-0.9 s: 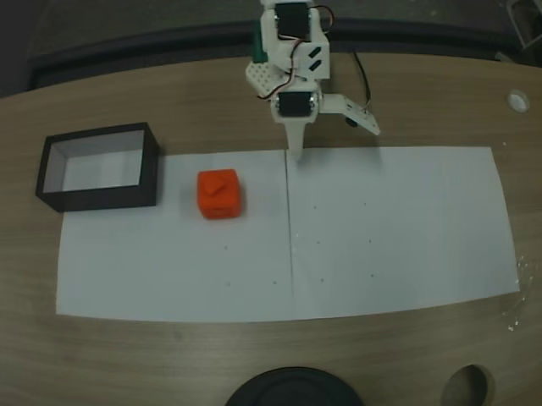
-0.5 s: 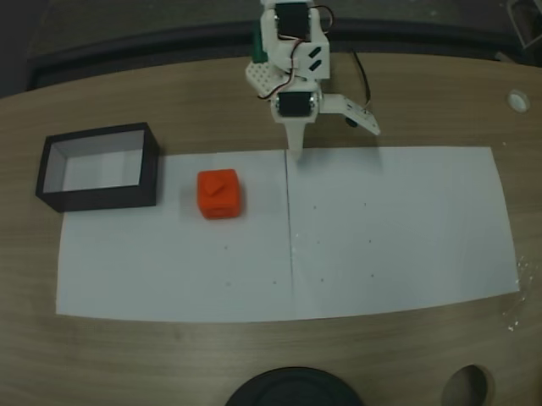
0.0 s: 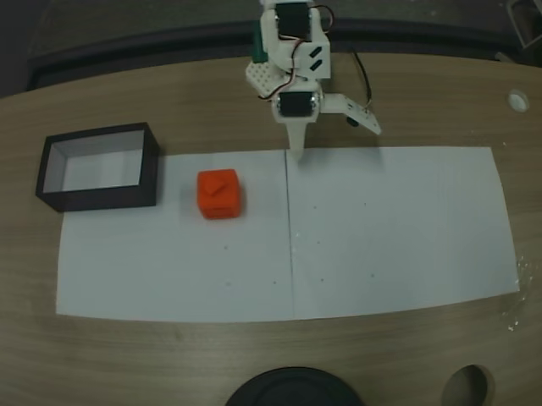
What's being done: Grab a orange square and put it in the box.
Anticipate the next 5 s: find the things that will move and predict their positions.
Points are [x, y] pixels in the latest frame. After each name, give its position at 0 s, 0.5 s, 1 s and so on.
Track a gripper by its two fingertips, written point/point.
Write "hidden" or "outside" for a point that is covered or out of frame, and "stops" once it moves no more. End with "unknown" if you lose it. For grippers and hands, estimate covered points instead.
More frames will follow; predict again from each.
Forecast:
orange cube: [218, 194] [218, 194] [218, 194] [218, 194] [218, 194] [222, 192] [207, 182] [58, 65] [86, 151] [96, 165] [102, 174]
gripper: [300, 172]/[300, 172] [286, 178]/[286, 175] [238, 115]/[257, 133] [243, 171]/[266, 139] [220, 192]/[249, 152] [217, 203]/[243, 163] [187, 201]/[202, 183] [25, 64]/[48, 66] [61, 153]/[81, 144] [72, 163]/[114, 141] [173, 145]/[176, 145]

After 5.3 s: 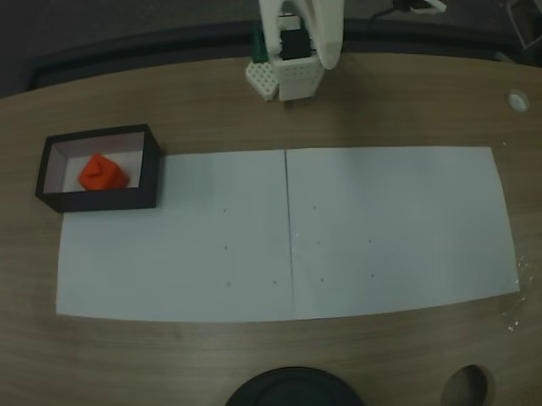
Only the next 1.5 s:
gripper: [344, 62]/[344, 62] outside [278, 62]/[278, 62] [281, 179]/[281, 179]

